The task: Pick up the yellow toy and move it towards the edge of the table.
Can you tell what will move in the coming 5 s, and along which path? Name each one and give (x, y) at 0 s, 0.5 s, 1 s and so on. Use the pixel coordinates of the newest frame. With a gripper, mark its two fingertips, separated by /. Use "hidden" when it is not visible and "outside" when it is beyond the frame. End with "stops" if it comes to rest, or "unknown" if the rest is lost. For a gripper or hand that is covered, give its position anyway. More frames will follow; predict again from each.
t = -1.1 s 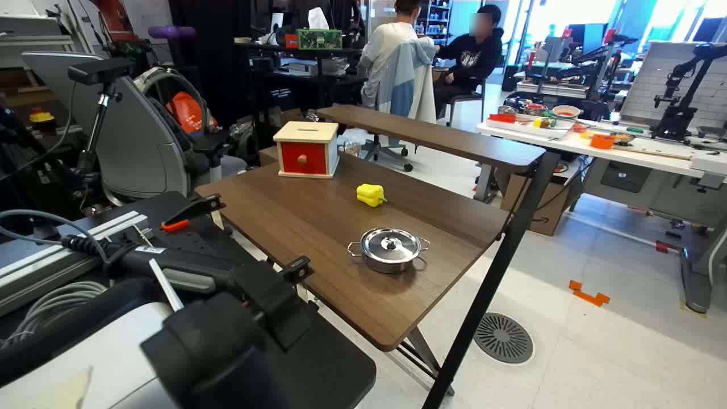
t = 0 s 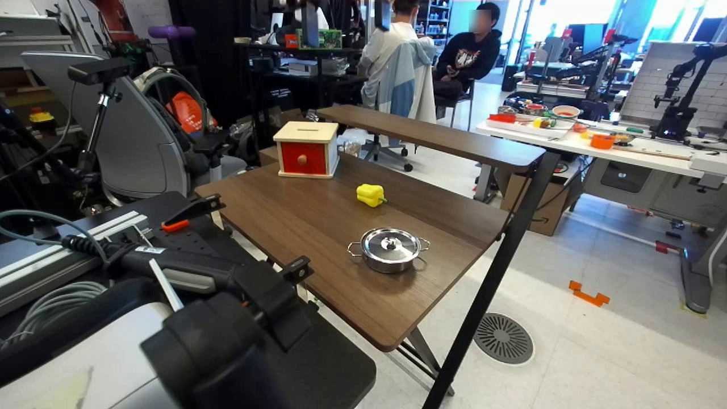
gripper: (383, 29)/(316, 45) (369, 71)/(312, 80) (365, 96)/(305, 103) (373, 145)/(323, 152) (380, 148)/(339, 156) (366, 172)/(326, 170) (374, 175)/(335, 173) (377, 179)/(339, 181) (387, 185)/(350, 189) (386, 189)/(350, 193) (385, 196)/(365, 199)

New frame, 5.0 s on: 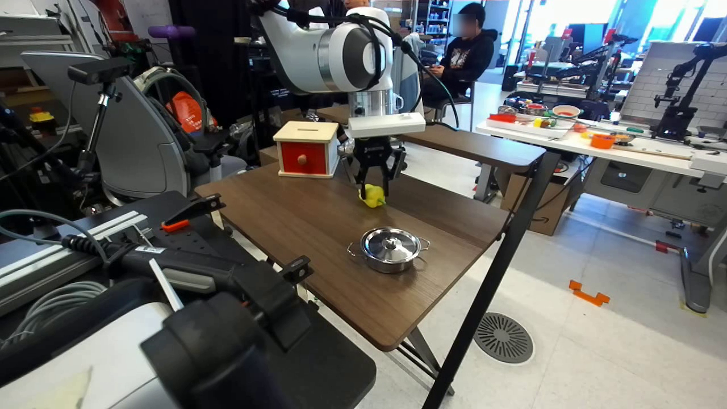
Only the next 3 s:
yellow toy bell pepper: (373, 195) (374, 192) (327, 180) (277, 168) (257, 181) (240, 196) (250, 196)
gripper: (385, 196)/(365, 199) (387, 194)/(368, 197) (357, 166)/(336, 170) (295, 163)/(272, 167) (259, 179)/(236, 183) (254, 193)/(233, 197) (266, 193)/(247, 198)

